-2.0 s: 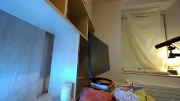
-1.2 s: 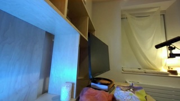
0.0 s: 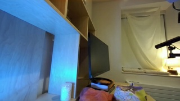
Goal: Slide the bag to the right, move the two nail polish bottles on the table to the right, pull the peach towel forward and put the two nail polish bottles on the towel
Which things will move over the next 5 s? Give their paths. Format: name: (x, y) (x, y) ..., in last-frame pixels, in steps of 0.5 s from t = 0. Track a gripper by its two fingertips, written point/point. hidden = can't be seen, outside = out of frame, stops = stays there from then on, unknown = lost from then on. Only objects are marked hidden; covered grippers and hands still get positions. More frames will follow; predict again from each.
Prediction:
gripper: outside (158, 30)/(170, 25) (157, 45)/(167, 45) (156, 47)/(166, 46) (149, 49)/(159, 49) (135, 53)/(141, 54) (130, 59)/(134, 61) (130, 63)/(134, 65) (130, 63)/(133, 65) (134, 72)/(139, 74) (138, 82)/(143, 86)

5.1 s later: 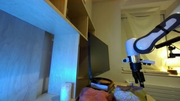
floral and yellow bag: (130, 95) (130, 95) (130, 95) (129, 95) (128, 95) (128, 93) (130, 92) (131, 90) (131, 88) stops
gripper: (137, 83)/(143, 87) (131, 84)/(136, 88) (127, 82)/(132, 87) (129, 85)/(132, 90) (130, 86)/(131, 87) (131, 83)/(131, 83) (131, 81)/(131, 82) (132, 79)/(132, 79) (132, 77)/(132, 77) (133, 76)/(132, 77) (127, 77)/(127, 79)

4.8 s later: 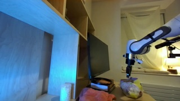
gripper: (129, 76)/(128, 77) (126, 81)/(128, 84) (125, 86)/(131, 90) (124, 88)/(133, 93) (121, 91)/(134, 97) (121, 92)/(135, 98) (119, 96)/outside (109, 96)/outside (101, 94)/(117, 100) (99, 94)/outside (99, 96)/outside

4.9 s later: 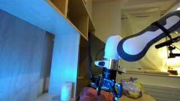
gripper: (99, 95)/outside outside outside outside outside outside outside outside outside outside outside

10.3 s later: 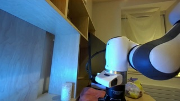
gripper: outside outside outside outside outside outside outside outside outside outside/(112, 100) outside

